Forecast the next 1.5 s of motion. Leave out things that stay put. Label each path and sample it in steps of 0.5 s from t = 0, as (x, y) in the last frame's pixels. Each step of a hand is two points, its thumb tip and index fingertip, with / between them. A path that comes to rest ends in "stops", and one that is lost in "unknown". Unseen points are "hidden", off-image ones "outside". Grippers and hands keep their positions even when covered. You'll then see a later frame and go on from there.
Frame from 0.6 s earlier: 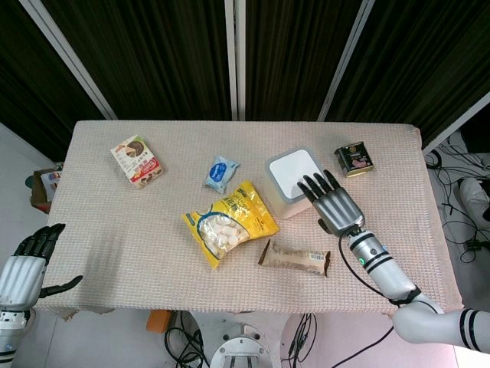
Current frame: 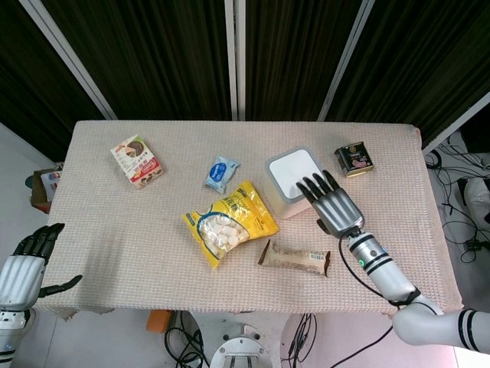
right robot hand: (318, 221)/(298, 183) (316, 219)/(296, 182) (364, 242)/(355, 203) (412, 265)/(414, 224)

